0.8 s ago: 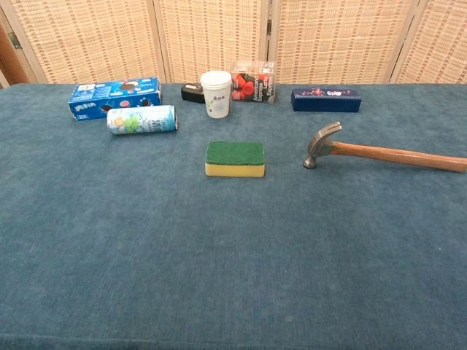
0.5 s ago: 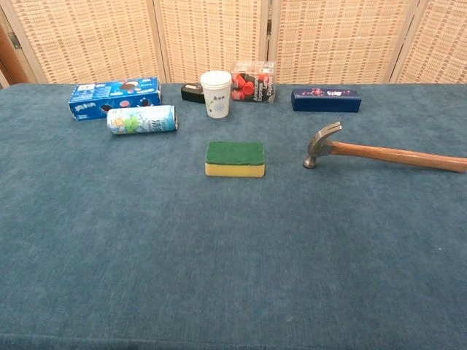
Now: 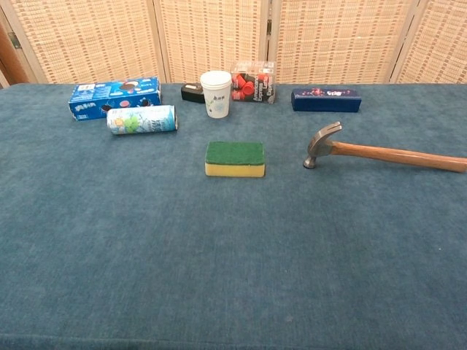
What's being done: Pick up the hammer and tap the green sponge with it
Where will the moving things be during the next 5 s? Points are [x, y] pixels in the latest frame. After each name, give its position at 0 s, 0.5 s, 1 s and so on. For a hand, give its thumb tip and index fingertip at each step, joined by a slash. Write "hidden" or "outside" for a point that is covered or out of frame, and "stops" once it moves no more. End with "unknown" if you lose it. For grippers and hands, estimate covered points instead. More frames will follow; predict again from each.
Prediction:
claw hammer with wooden handle: [378, 152] [378, 152] [378, 152] [378, 152] [378, 152] [378, 152] [378, 152] [378, 152] [378, 149] [373, 134] [359, 118]
five-fingered robot hand: outside outside [428, 126]/[402, 93] [377, 143]/[356, 117] [352, 157]/[331, 140] [351, 160]/[336, 143] [348, 160]/[338, 147] [347, 157]/[337, 152] [349, 152]/[339, 156] [352, 139]/[342, 145] [343, 125]/[331, 132]

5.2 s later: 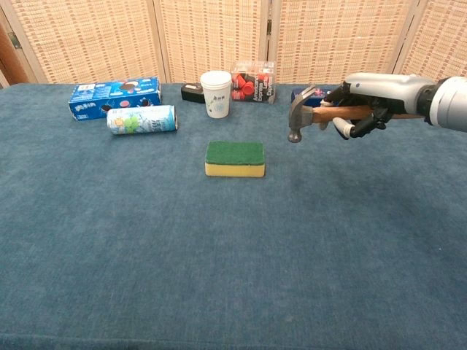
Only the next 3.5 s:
claw hammer with wooden handle: [350, 112] [317, 116] [302, 123] [299, 113] [295, 125] [311, 114] [340, 123] [354, 160]
five-fingered robot hand: [336, 120]/[323, 128] [304, 124]/[292, 132] [289, 130]/[279, 138] [287, 119]/[276, 127] [283, 131]/[273, 139] [299, 121]/[289, 129] [323, 130]/[313, 128] [356, 124]/[343, 75]

